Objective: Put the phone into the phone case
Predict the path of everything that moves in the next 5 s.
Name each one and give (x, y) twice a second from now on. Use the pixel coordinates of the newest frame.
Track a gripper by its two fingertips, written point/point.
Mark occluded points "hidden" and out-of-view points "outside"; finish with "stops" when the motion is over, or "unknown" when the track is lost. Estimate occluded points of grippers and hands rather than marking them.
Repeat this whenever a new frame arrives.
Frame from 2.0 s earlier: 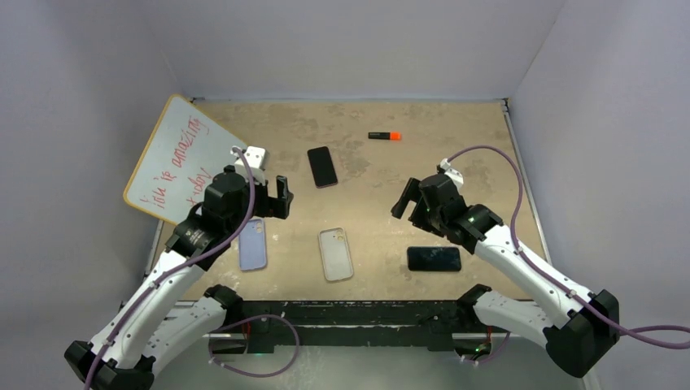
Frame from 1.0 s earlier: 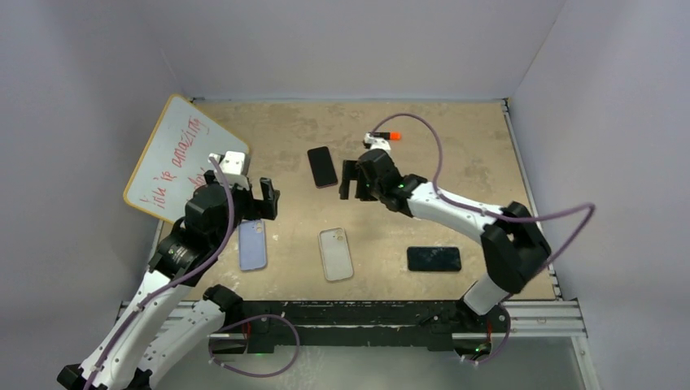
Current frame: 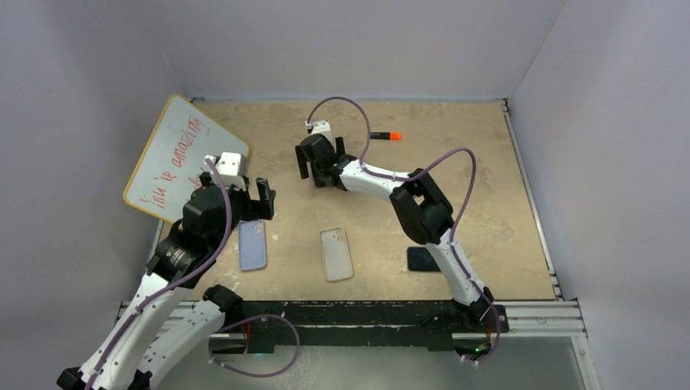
black phone with pinkish rim: (322, 167) (322, 167) (322, 167) (340, 184) (371, 210) (378, 227) (381, 232) (365, 242) (342, 248) (335, 253) (336, 252)
robot's left gripper: (239, 186)/(274, 191) (238, 186)/(273, 190) (239, 187)/(273, 189) (274, 195)/(299, 197) (299, 232)/(315, 231) (308, 241)/(320, 240) (314, 238)/(322, 238) (316, 238)/(321, 237) (321, 236)/(323, 236) (316, 244)/(320, 243) (310, 243)/(317, 242)
robot's right gripper: (309, 167)/(336, 161) (311, 171)/(337, 164) (312, 171)/(334, 166) (333, 187)/(353, 182) (362, 213)/(383, 210) (368, 228)/(390, 226) (370, 234)/(391, 233) (356, 244)/(376, 243) (332, 251)/(352, 251) (324, 255)/(344, 254) (325, 254)/(345, 252)

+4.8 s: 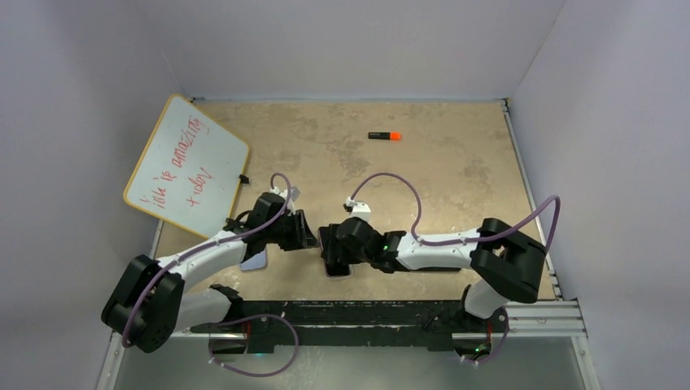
robot's left gripper: (311, 244)/(318, 243) (315, 241)/(322, 240) (321, 240)/(326, 239) (318, 246)/(325, 244) (319, 247)/(324, 246) (325, 249)/(326, 249) (329, 248)/(331, 248) (326, 258)/(331, 257) (329, 266)/(330, 266) (322, 268)/(325, 268) (328, 257)/(331, 256)
robot's right gripper: (324, 254)/(345, 253) (325, 254)/(346, 252) (323, 253)/(348, 251) (328, 247)/(352, 244) (341, 249)/(359, 247) (340, 251)/(353, 250) (342, 250)/(352, 250) (346, 256)/(357, 256) (344, 259)/(354, 259) (346, 260)/(356, 261) (346, 262)/(359, 263)

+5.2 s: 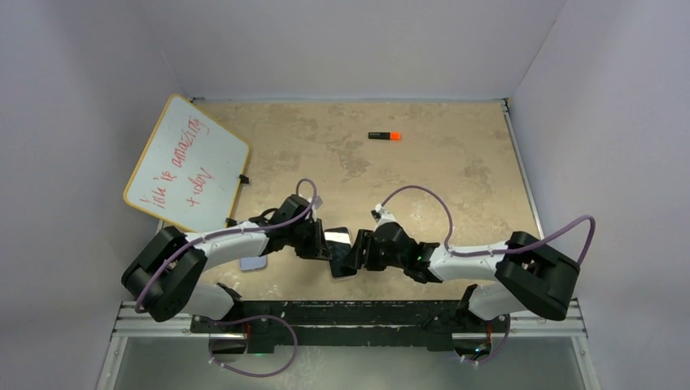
black phone with pinkish rim: (341, 252) (341, 252) (341, 254) (345, 231) (340, 217) (335, 220) (332, 214) (332, 213) (335, 221) (341, 232) (346, 235)
clear beige phone case: (341, 253) (341, 253) (341, 254) (345, 231) (340, 217) (335, 220) (332, 214) (332, 213) (335, 221) (341, 232) (346, 235)
robot's left gripper: (329, 257)/(332, 257) (328, 258)/(331, 258) (329, 259)/(331, 259) (322, 224)/(334, 227) (326, 215)/(331, 225) (328, 222)/(328, 223) (324, 227)/(329, 229) (326, 235)/(327, 235) (316, 231)/(325, 231) (318, 214)/(327, 216) (329, 209)/(330, 209)
robot's right gripper: (343, 261)/(356, 262) (339, 256)/(349, 260) (340, 262)/(341, 263) (345, 241)/(345, 241) (342, 229)/(342, 229) (336, 231)/(336, 231) (335, 227)/(335, 227) (330, 220)/(330, 220) (336, 233)/(336, 233) (343, 242)/(343, 242) (347, 247)/(347, 247)

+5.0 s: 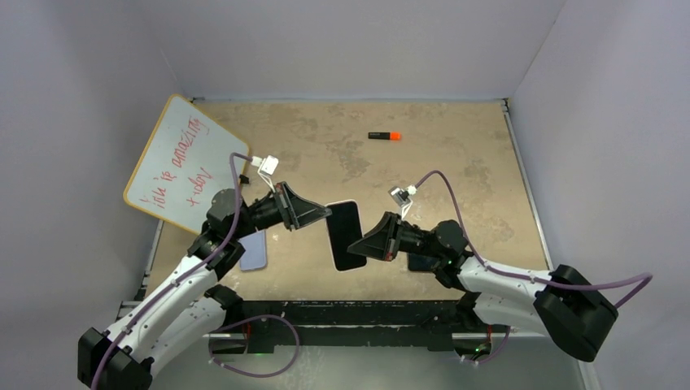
black phone with pinkish rim: (346, 235) (343, 249) (344, 253) (347, 250) (345, 243) (344, 239) (348, 230) (359, 213) (363, 204) stops
clear beige phone case: (346, 235) (343, 249) (344, 253) (347, 250) (345, 243) (344, 239) (348, 230) (359, 213) (363, 204) stops
robot's left gripper: (329, 209)/(330, 209) (332, 220)/(333, 220) (334, 224)/(334, 225) (330, 222)/(335, 228) (331, 231)/(336, 237) (335, 233)/(336, 234) (338, 225)/(339, 225) (354, 197)/(357, 197) (354, 198)/(359, 196) (334, 201)/(349, 198) (289, 217)/(317, 212)
robot's right gripper: (347, 247)/(347, 247) (351, 246)/(350, 241) (347, 228)/(347, 228) (350, 226)/(350, 225) (350, 217)/(350, 217) (348, 216)/(348, 216) (356, 207)/(372, 211) (377, 218)/(401, 224) stops

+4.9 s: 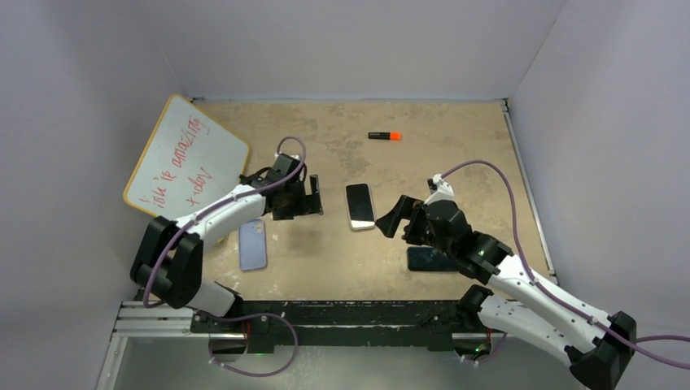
lavender phone case: (252, 245) (252, 245) (256, 244) (273, 244) (306, 247) (319, 246) (319, 246) (319, 246) (319, 246) (324, 246) (331, 247)
robot's left gripper: (293, 216)/(321, 211) (258, 232)/(283, 227) (263, 233)/(275, 231) (283, 230)/(285, 230) (317, 235)/(319, 235) (326, 233)/(334, 231) (309, 214)/(335, 216) (293, 227)/(321, 230) (299, 245)/(325, 246) (315, 252)/(336, 249) (312, 249)/(334, 246)
robot's right gripper: (378, 221)/(404, 226) (376, 225)/(402, 230) (376, 225)/(402, 229) (379, 226)/(405, 234) (402, 231)/(426, 254) (419, 232)/(436, 260) (431, 241)/(443, 271) (437, 244)/(443, 275) (436, 246)/(440, 275) (432, 250)/(437, 275) (430, 250)/(438, 272)

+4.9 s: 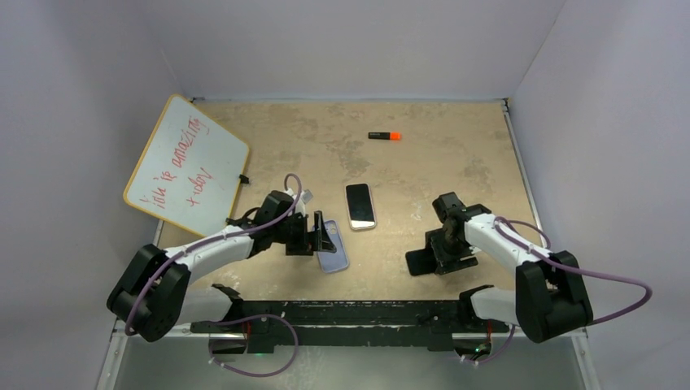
dark blue-black phone: (432, 260) (428, 254) (398, 250) (370, 246) (328, 235) (323, 238) (329, 246) (331, 250) stops
robot's left gripper: (314, 251)/(335, 248) (303, 243)/(327, 242) (300, 241)/(321, 236) (297, 236)/(316, 229) (286, 223)/(303, 213) (282, 224)/(300, 214) (287, 229)/(303, 219) (294, 232)/(306, 224) (304, 240)/(313, 236) (311, 236)/(314, 235) (320, 233)/(324, 231)
robot's right gripper: (430, 250)/(438, 272) (424, 247)/(438, 266) (387, 244)/(407, 253) (359, 245)/(379, 247) (320, 236)/(338, 232) (314, 240)/(332, 233) (319, 249)/(338, 241) (320, 249)/(342, 244) (329, 249)/(346, 246) (337, 242)/(349, 242) (339, 245)/(346, 245)

